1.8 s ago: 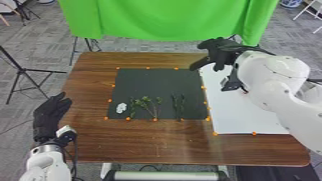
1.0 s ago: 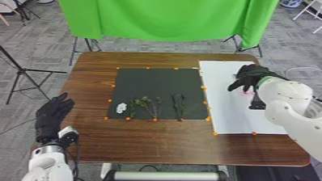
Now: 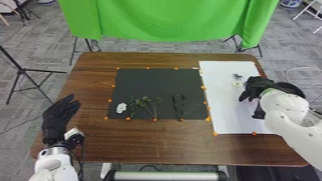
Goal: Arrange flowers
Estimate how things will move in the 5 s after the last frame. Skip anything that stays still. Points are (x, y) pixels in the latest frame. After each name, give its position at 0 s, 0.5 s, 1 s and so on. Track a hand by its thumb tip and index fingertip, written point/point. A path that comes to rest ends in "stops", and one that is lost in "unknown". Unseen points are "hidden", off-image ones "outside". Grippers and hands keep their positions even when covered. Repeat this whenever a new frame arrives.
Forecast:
small pink flower: hidden hidden (188, 64) (133, 72) (130, 90) (131, 91) stops
right robot hand: (240, 100)/(246, 90) (240, 94)/(241, 89) (189, 68)/(190, 63) (136, 75)/(132, 69) (133, 92)/(129, 86) (133, 92)/(129, 87) (134, 93)/(130, 88) (134, 94)/(130, 89) (134, 91)/(128, 81) (137, 90)/(133, 75) (177, 91)/(179, 77)

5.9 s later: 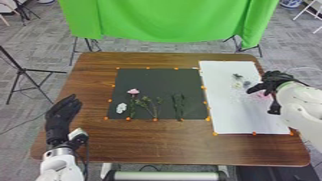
large pink lily: (262, 95) (256, 95) (238, 76) (192, 76) (141, 83) (134, 97) (137, 95) (141, 99) stops
right robot hand: (248, 92)/(262, 80) (254, 100)/(260, 93) (240, 81)/(243, 75) (197, 81)/(197, 74) (148, 86)/(145, 79) (141, 99)/(138, 92) (143, 98)/(140, 92) (146, 98)/(142, 87) (151, 85)/(146, 73) (176, 81)/(175, 69) (206, 79)/(210, 67)

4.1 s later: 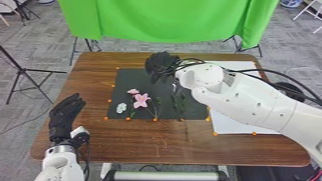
cream flower: hidden hidden (237, 84) (237, 84) (237, 84) hidden (197, 67) (185, 74) (167, 84) (155, 92) (154, 97)
right robot hand: (152, 82)/(147, 70) (182, 81)/(182, 68) (212, 79)/(217, 67) (227, 86)/(233, 74) (230, 89)/(236, 78) (232, 90)/(234, 84) (209, 77)/(211, 72) (186, 77)/(188, 72) (168, 88)/(169, 82) (156, 96)/(156, 88) (155, 99)/(152, 89)

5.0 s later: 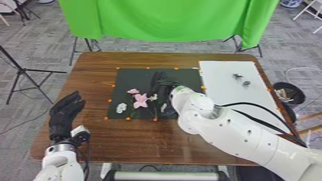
right robot hand: (155, 99)/(152, 89) (196, 84)/(202, 73) (231, 74)/(243, 63) (240, 84)/(251, 73) (238, 89)/(246, 79) (239, 90)/(242, 84) (210, 73)/(213, 68) (170, 93)/(167, 86) (172, 93)/(170, 87) (175, 94)/(172, 87) (183, 90)/(182, 81)

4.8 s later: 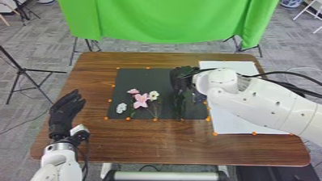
dark blue star-shaped flower: hidden hidden hidden hidden (237, 76) (232, 73) (224, 68) (212, 77) (201, 90) (191, 101) (189, 103)
right robot hand: (177, 94)/(174, 87) (193, 83)/(193, 72) (208, 72)/(213, 57) (225, 77)/(232, 62) (232, 82)/(237, 71) (230, 80)/(233, 72) (222, 74)/(225, 68) (211, 83)/(215, 77) (199, 96)/(203, 89) (189, 106)/(194, 99) (191, 102)/(197, 94)

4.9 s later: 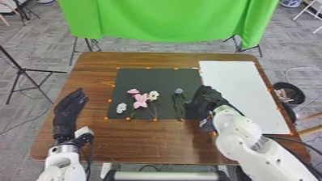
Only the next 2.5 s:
left robot hand: (88, 99)/(81, 88) (86, 100)/(80, 90) (85, 101)/(79, 92) (83, 102)/(77, 93) (83, 100)/(76, 91) (74, 93)/(65, 79)
right robot hand: (187, 107)/(193, 99) (209, 84)/(212, 73) (232, 62)/(232, 46) (276, 51)/(250, 33) (291, 49)/(247, 36) (298, 38)/(247, 27)

